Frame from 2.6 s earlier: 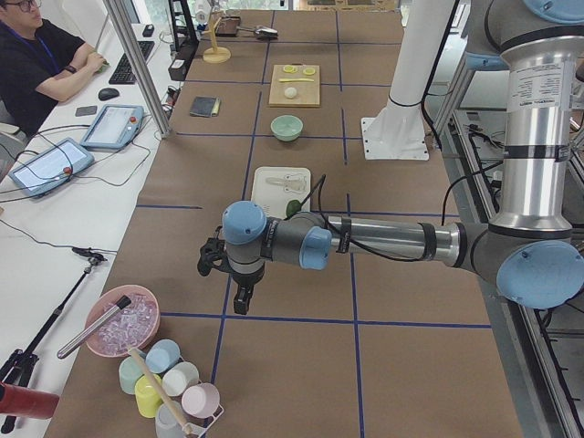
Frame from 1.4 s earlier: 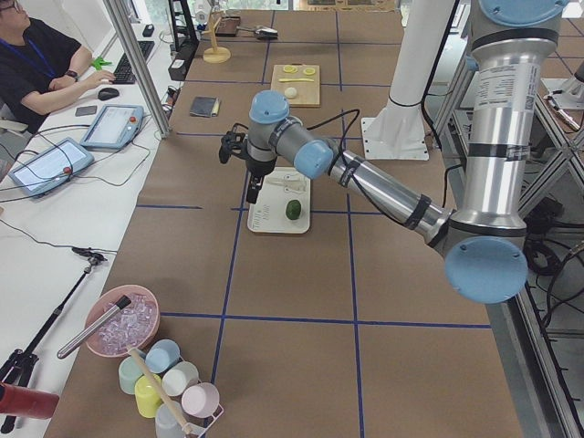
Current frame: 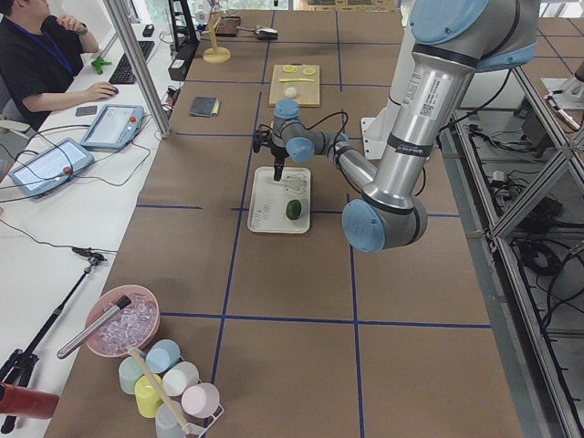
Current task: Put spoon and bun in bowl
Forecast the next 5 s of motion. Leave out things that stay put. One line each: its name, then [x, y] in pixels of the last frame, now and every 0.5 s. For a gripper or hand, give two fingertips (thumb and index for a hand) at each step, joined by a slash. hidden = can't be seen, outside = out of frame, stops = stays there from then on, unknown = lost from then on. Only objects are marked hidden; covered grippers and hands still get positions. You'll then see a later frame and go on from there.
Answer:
white spoon: [284, 181] [284, 181] [284, 181] [284, 180] [285, 178] [285, 174] [280, 154] [275, 133] [275, 125] [278, 115] [282, 112]
hand on the left: [63, 22]/[57, 18] [61, 16]/[55, 12] [58, 11]/[53, 6] [57, 7]/[51, 2] [59, 7]/[52, 2] [60, 8]/[53, 2] [60, 10]/[52, 3] stops
robot's left gripper: [276, 184]/[279, 167] [277, 188]/[279, 172] [278, 190]/[280, 174] [280, 189]/[282, 176] [281, 184]/[281, 181] [282, 178]/[282, 175] [277, 156]/[277, 153] [271, 138]/[272, 135] [269, 128]/[269, 125] [275, 117]/[275, 114] [278, 116]/[278, 113]
robot's right gripper: [278, 5]/outside [277, 5]/outside [277, 5]/outside [277, 5]/outside [277, 5]/outside [275, 5]/[276, 0] [278, 28]/[280, 22] [285, 59]/[287, 53] [294, 79]/[295, 71] [294, 89]/[294, 80] [293, 93]/[293, 83]

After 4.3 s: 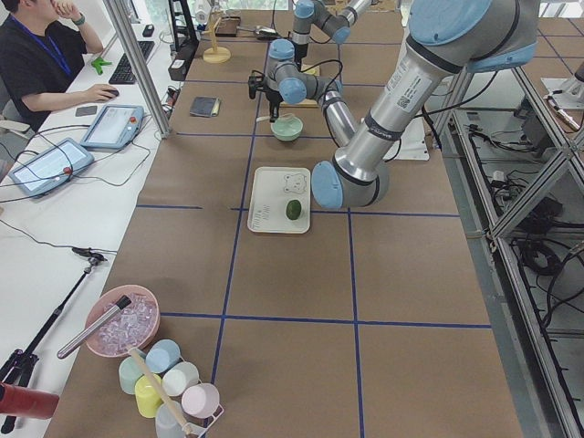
hand on the left: [58, 12]/[51, 4] [58, 13]/[50, 5] [57, 14]/[50, 5] [57, 14]/[50, 5] [57, 14]/[50, 5] [57, 14]/[50, 5] [57, 14]/[50, 5] [57, 14]/[50, 5] [74, 17]/[75, 14] [92, 21]/[101, 23] [112, 37]/[121, 44]
robot's left gripper: [273, 121]/[273, 118] [277, 116]/[276, 113] [279, 117]/[279, 113] [280, 117]/[280, 114] [282, 119]/[282, 116] [285, 119]/[285, 116] [282, 120]/[281, 117] [278, 127]/[278, 124] [282, 129]/[282, 112] [271, 124]/[274, 107] [253, 129]/[259, 114]
robot's right gripper: [296, 85]/[296, 76] [293, 92]/[293, 82] [293, 94]/[293, 84] [292, 95]/[293, 87] [290, 90]/[290, 88] [285, 78]/[285, 76] [285, 72]/[285, 71] [285, 70]/[285, 69] [285, 70]/[285, 69] [285, 77]/[285, 76] [285, 90]/[286, 90]

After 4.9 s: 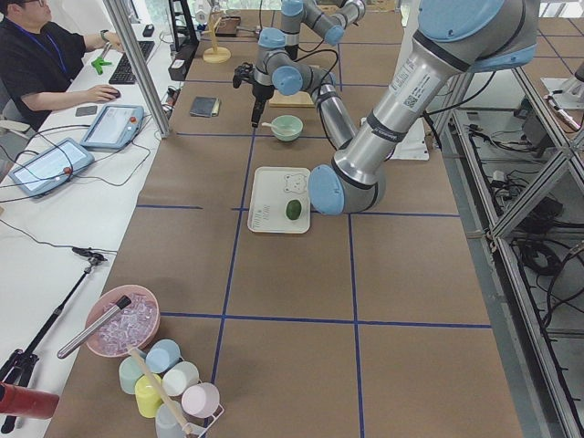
round white bun: hidden [282, 107] [285, 114] [288, 123] [290, 129] [290, 130] hidden [290, 130] stops
hand on the left: [111, 36]/[120, 44] [114, 39]/[122, 46] [114, 40]/[122, 47] [114, 40]/[122, 47] [114, 40]/[122, 47] [112, 37]/[120, 42] [108, 28]/[114, 27] [106, 22]/[110, 18] [110, 30]/[116, 31] [113, 39]/[121, 43] [114, 40]/[122, 46]
robot's left gripper: [256, 126]/[261, 111] [236, 138]/[246, 124] [228, 144]/[240, 130] [227, 148]/[239, 135] [227, 149]/[239, 136] [219, 160]/[233, 146] [207, 194]/[224, 177] [207, 237]/[226, 215] [217, 274]/[237, 248] [229, 299]/[247, 270] [235, 314]/[251, 283]
robot's right gripper: [286, 87]/[286, 86] [283, 105]/[283, 104] [287, 116]/[287, 114] [286, 119]/[288, 111] [285, 118]/[288, 107] [280, 100]/[283, 89] [277, 63]/[277, 52] [277, 30]/[276, 20] [281, 10]/[279, 3] stops

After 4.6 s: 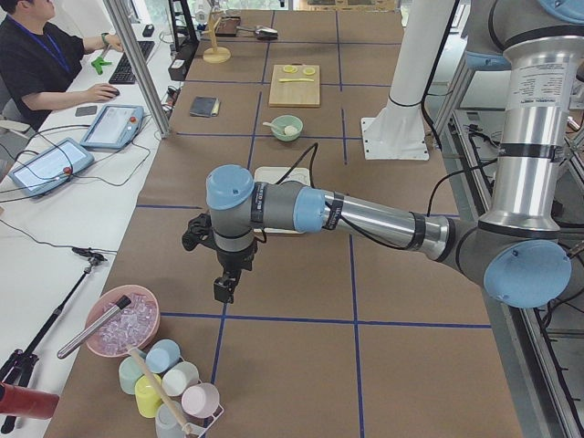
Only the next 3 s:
robot's left gripper: [230, 302]/[248, 272] [236, 317]/[252, 286] [241, 322]/[254, 290] stops

